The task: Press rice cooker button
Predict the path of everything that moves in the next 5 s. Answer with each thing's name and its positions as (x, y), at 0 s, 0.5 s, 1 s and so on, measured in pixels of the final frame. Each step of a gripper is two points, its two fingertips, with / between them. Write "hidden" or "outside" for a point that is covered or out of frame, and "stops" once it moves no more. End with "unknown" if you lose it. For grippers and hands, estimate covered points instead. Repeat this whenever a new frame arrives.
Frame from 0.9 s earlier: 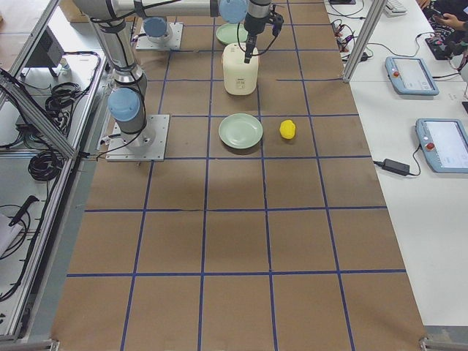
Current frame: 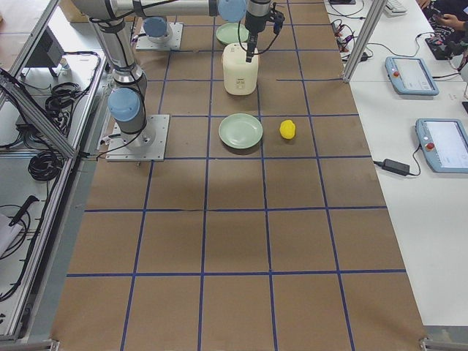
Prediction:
cream rice cooker lid: (241, 55) (241, 55) (241, 55) (241, 55) (241, 55) (241, 55) (241, 55) (241, 54) (240, 46) (239, 38) (239, 32)
black robot gripper: (248, 62)/(249, 62) (244, 58)/(246, 58) (241, 55)/(242, 55) (239, 54)/(240, 54) (240, 56)/(241, 56) (241, 58)/(242, 58) (241, 60)/(242, 60) (242, 62)/(243, 62) (248, 63)/(249, 63) (254, 64)/(256, 64) (258, 65)/(260, 65)

